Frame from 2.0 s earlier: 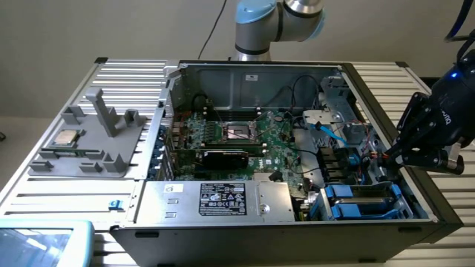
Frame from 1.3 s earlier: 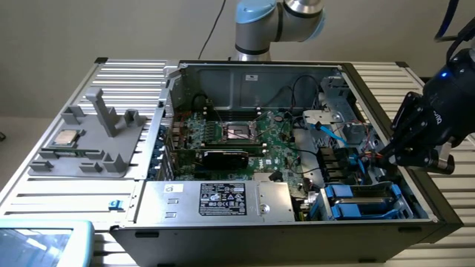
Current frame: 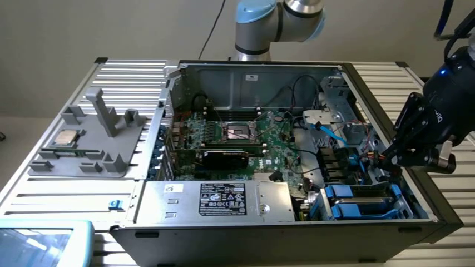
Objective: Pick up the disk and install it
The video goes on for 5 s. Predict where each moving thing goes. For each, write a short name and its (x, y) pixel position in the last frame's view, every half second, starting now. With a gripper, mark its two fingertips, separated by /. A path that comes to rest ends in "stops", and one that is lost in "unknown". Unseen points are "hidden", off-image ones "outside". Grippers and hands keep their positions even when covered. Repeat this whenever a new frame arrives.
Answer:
gripper: (386, 168)/(385, 164) (385, 169)/(384, 165) (381, 170)/(381, 166) (379, 170)/(378, 166) (377, 171)/(377, 166) (378, 172)/(378, 168) (379, 174)/(379, 170) (381, 177)/(381, 173) (383, 179)/(383, 175) stops

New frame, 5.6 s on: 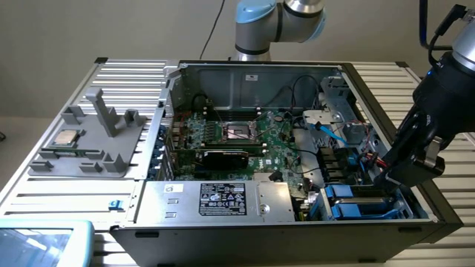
gripper: (382, 186)/(385, 172) (383, 188)/(387, 166) (384, 189)/(388, 164) (385, 186)/(390, 161) (385, 183)/(391, 152) (386, 184)/(392, 150) (386, 184)/(392, 150) (386, 184)/(392, 150) (386, 184)/(392, 150) (385, 185)/(390, 149) (387, 184)/(388, 147)

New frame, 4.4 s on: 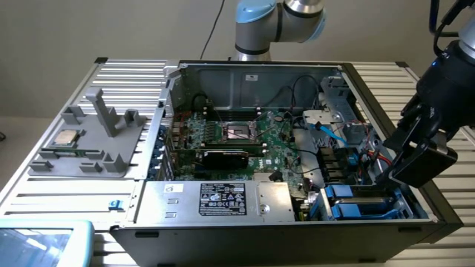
gripper: (385, 185)/(390, 150) (386, 184)/(389, 147) (389, 182)/(388, 145) (391, 181)/(387, 142) (391, 179)/(385, 140) (392, 180)/(383, 140) (395, 181)/(381, 140) (401, 189)/(386, 145) (409, 202)/(392, 155) (411, 204)/(390, 156) (414, 205)/(387, 156)

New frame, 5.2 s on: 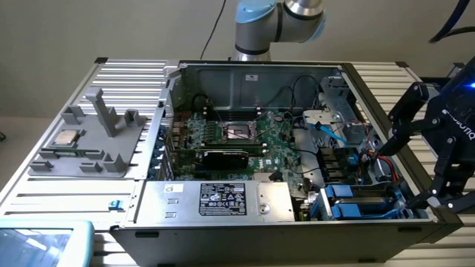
gripper: (415, 205)/(386, 157) (417, 206)/(384, 158) (419, 207)/(382, 159) (422, 208)/(380, 161) (423, 209)/(378, 164) (424, 210)/(377, 166) (424, 210)/(377, 165) (424, 208)/(378, 164) stops

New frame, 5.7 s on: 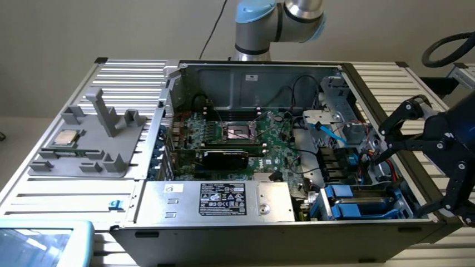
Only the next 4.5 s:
gripper: (421, 209)/(380, 164) (419, 206)/(380, 161) (421, 210)/(382, 163) (422, 214)/(384, 167) (417, 214)/(385, 173) (413, 211)/(385, 174) (409, 208)/(385, 175) (406, 206)/(386, 177) (403, 204)/(385, 177) (400, 201)/(385, 179)

